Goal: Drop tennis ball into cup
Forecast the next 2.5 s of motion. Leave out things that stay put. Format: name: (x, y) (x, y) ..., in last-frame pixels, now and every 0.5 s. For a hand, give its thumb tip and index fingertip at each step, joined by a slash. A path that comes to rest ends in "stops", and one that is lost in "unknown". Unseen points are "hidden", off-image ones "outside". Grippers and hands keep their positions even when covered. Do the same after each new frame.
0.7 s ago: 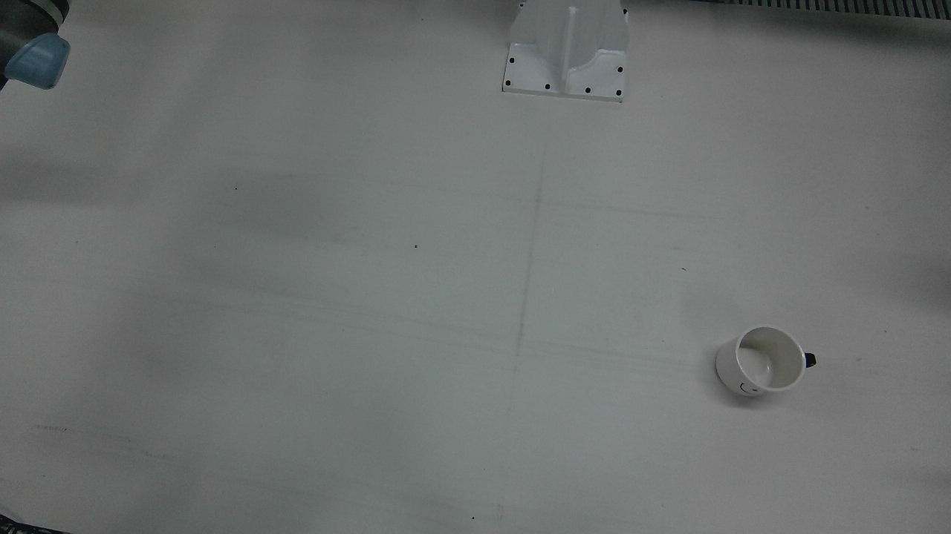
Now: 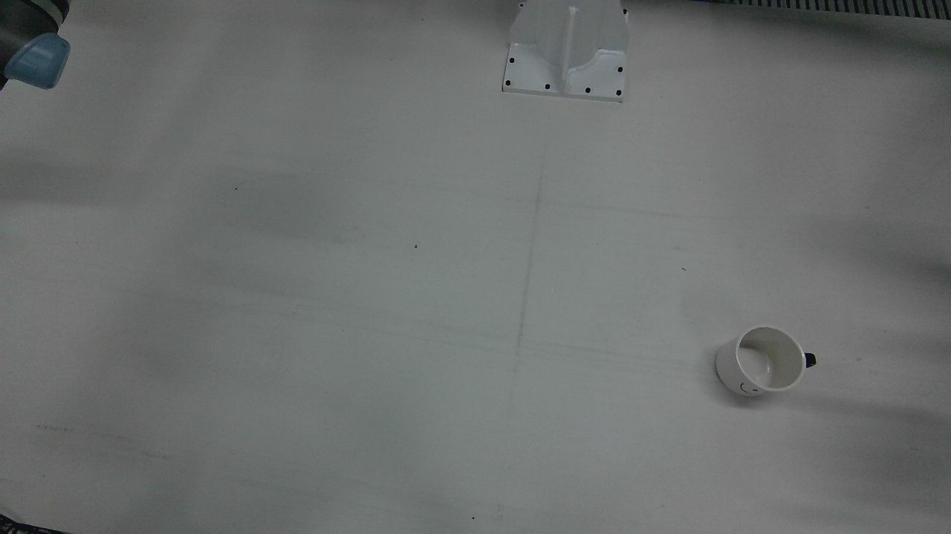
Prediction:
yellow tennis ball: hidden hidden hidden (832, 328) (761, 364) (759, 366)
five-fingered robot hand: outside outside outside (792, 292)/(789, 320) (791, 304)/(754, 358) (810, 300)/(775, 397)

